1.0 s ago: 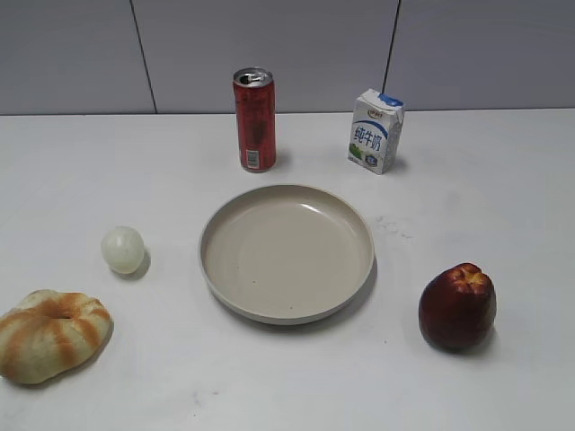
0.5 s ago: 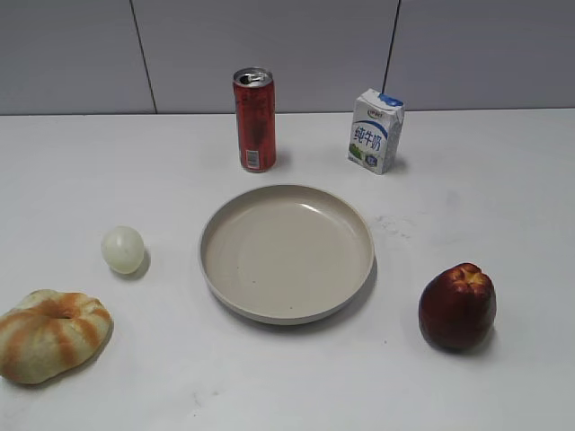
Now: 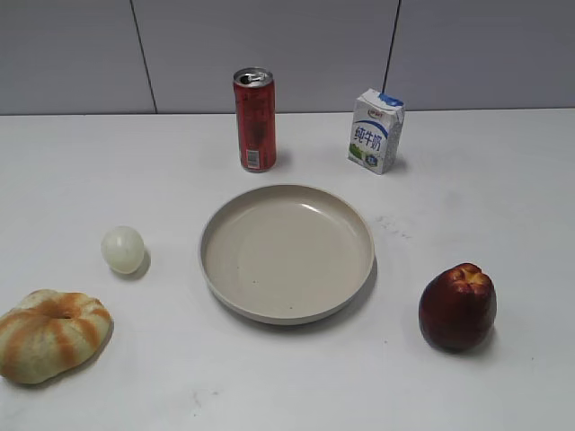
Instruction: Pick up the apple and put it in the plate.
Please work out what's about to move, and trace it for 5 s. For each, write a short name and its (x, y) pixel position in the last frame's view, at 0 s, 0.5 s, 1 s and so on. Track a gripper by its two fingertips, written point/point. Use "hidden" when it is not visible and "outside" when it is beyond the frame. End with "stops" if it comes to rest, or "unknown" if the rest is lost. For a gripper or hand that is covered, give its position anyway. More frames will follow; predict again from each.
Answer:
dark red apple: (457, 306) (457, 306) (457, 306) (457, 306) (457, 306) (457, 306) (457, 306) (441, 286) (404, 242) (312, 222) (289, 254)
robot's right gripper: outside outside outside outside (552, 250)/outside (433, 277)/(489, 262) (441, 279)/(496, 270) (432, 295)/(484, 290) (385, 238)/(434, 229) (272, 227)/(318, 211) (265, 251)/(308, 233)

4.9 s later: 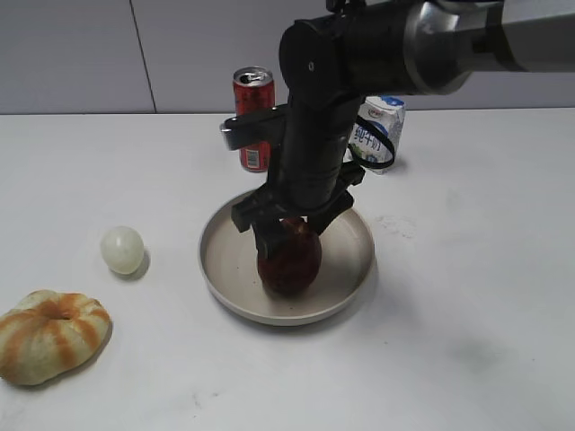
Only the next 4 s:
robot's right gripper: (266, 251)/(308, 233) (263, 178)/(311, 159) (411, 42)/(459, 40) (567, 95)/outside outside outside stops

